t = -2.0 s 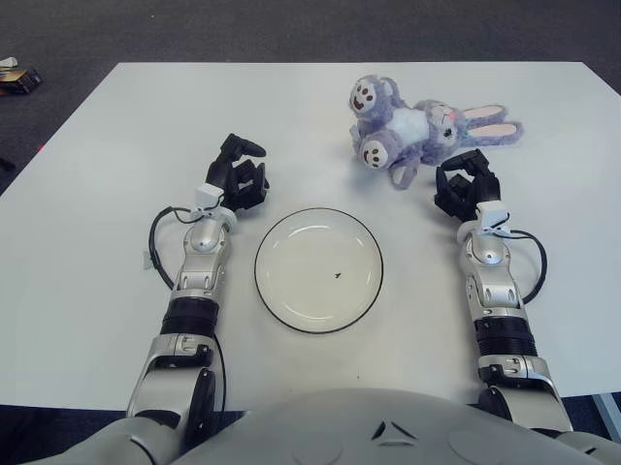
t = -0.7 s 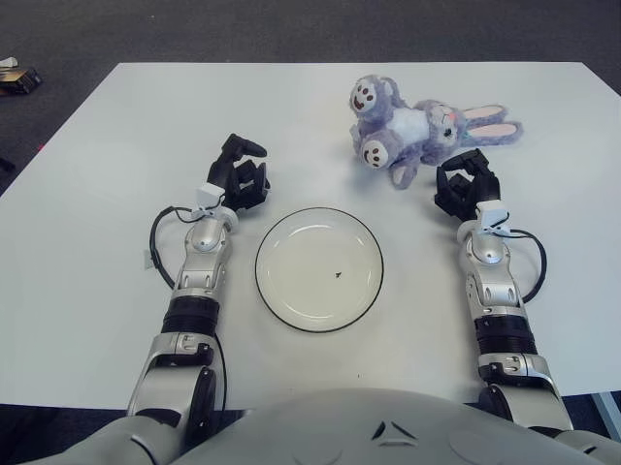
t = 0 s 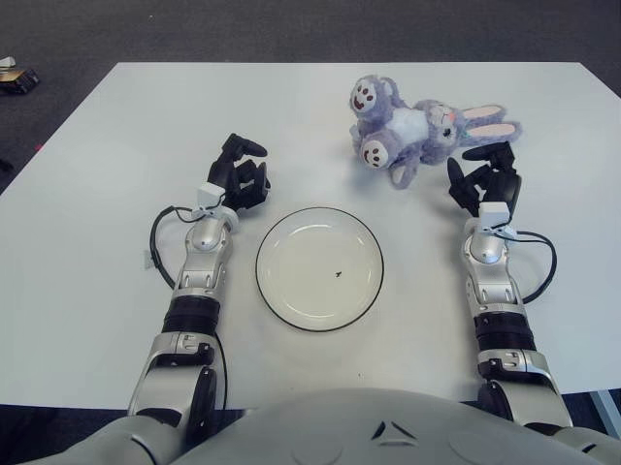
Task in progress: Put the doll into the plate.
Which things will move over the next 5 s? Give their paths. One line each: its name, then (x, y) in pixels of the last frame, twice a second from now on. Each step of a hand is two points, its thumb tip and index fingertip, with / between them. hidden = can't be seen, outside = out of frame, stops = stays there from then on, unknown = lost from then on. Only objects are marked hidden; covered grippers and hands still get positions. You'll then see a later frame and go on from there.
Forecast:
right robot hand: (450, 159)/(463, 156) (445, 156)/(468, 145) (444, 158)/(467, 141) (454, 148)/(475, 127) (466, 135)/(490, 109) (470, 129)/(495, 92) (464, 143)/(493, 72) (463, 141)/(491, 61) (457, 137)/(478, 57) (456, 133)/(472, 54) (455, 131)/(468, 53)

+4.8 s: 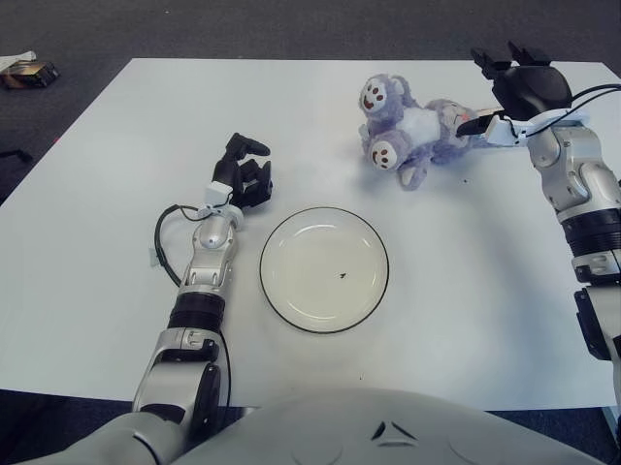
purple plush rabbit: (422, 129) (422, 129) (422, 129) (422, 129) (422, 129) (415, 133) (409, 136) (407, 136) (409, 137) (412, 137) (417, 135)
right robot hand: (457, 131)/(472, 49) (453, 130)/(463, 59) (449, 130)/(455, 69) (443, 130)/(449, 76) (433, 132)/(440, 85) (422, 135)/(429, 95) (417, 138)/(424, 100) (416, 140)/(421, 105) (417, 144)/(423, 111) (421, 150)/(428, 119) (425, 157)/(433, 122)

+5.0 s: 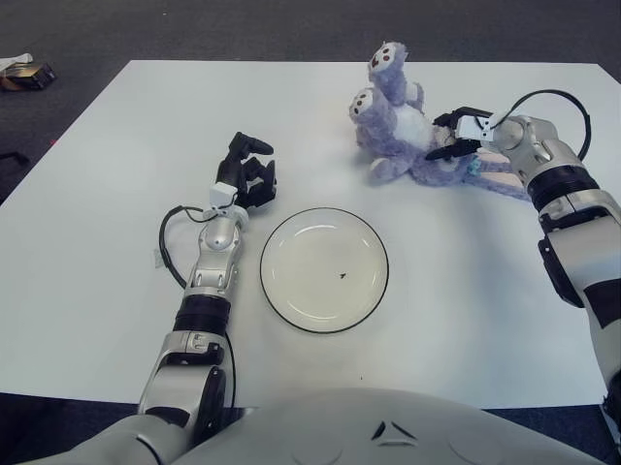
purple plush rabbit: (417, 135) (416, 135) (418, 139) (418, 139) (417, 140) (416, 140) (419, 138) (426, 136) (427, 136) (433, 133) (432, 139)
right robot hand: (425, 157)/(433, 122) (426, 162)/(433, 123) (431, 170)/(432, 125) (433, 171)/(432, 126) (432, 172)/(431, 127) (430, 172)/(431, 127) (429, 169)/(434, 125) (428, 165)/(438, 122) (430, 165)/(440, 121) (432, 164)/(444, 121) (436, 170)/(444, 124)

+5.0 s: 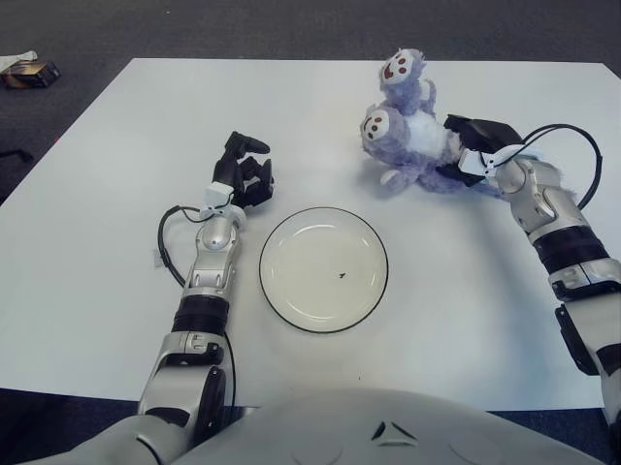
purple plush rabbit: (432, 139) (427, 134) (425, 129) (424, 125) (419, 125) (393, 131) (373, 149) (355, 170) (341, 191) (331, 215) (321, 238)
left robot hand: (269, 159)/(270, 150) (246, 151)/(245, 145) (234, 143)/(228, 139) (228, 139)/(220, 138) (225, 137)/(216, 135) (232, 134)/(223, 132) (236, 133)/(227, 129) (238, 132)/(229, 127) (240, 132)/(232, 126) stops
right robot hand: (436, 170)/(444, 124) (436, 167)/(444, 119) (437, 164)/(444, 112) (437, 161)/(442, 106) (433, 162)/(436, 104) (415, 166)/(412, 105) (403, 180)/(392, 118) (393, 195)/(374, 132) (384, 210)/(359, 148) (377, 224)/(348, 163) (370, 238)/(337, 179)

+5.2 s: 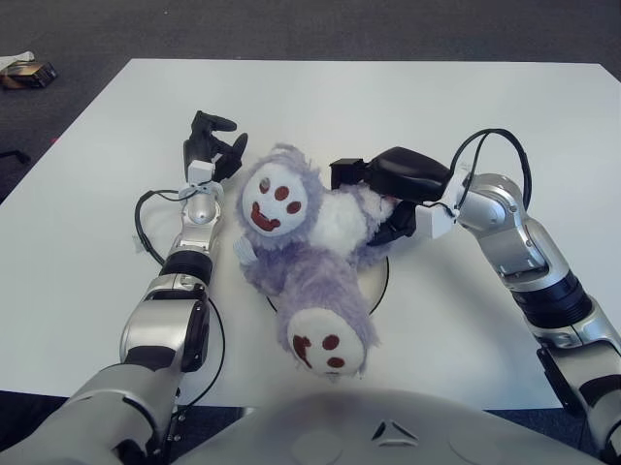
purple plush rabbit: (317, 247) (313, 251) (309, 256) (305, 260) (300, 264) stops
right robot hand: (368, 243)/(333, 185) (366, 248)/(329, 189) (366, 251)/(324, 192) (366, 255)/(320, 196) (369, 255)/(314, 190) (379, 250)/(317, 177) (387, 238)/(328, 159) (390, 220)/(340, 136) (393, 202)/(352, 113) (405, 177)/(375, 90) (429, 141)/(416, 65)

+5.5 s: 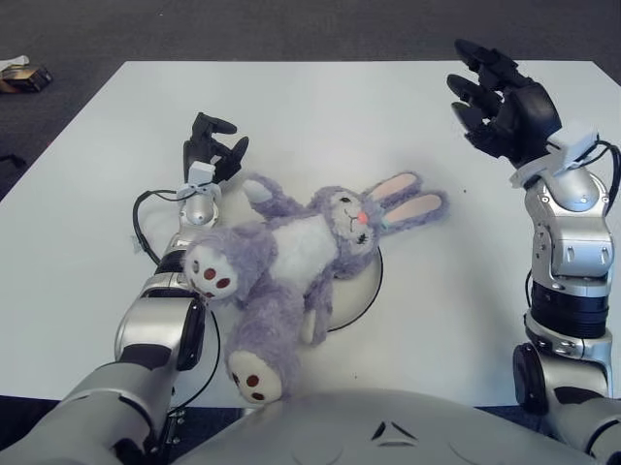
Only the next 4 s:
purple plush rabbit: (295, 264) (296, 264) (298, 264) (300, 264) (303, 262) (305, 260) stops
left robot hand: (246, 137)/(237, 130) (240, 136)/(236, 129) (234, 136)/(235, 128) (232, 136)/(235, 126) (236, 136)/(239, 125) (240, 137)/(244, 125) (244, 140)/(249, 127) (245, 142)/(251, 130) (245, 144)/(252, 133)
right robot hand: (453, 105)/(456, 41) (465, 106)/(473, 51) (478, 107)/(490, 62) (483, 114)/(496, 79) (478, 129)/(485, 106) (473, 141)/(474, 127) (468, 141)/(470, 130) (467, 141)/(466, 133) (464, 141)/(460, 137)

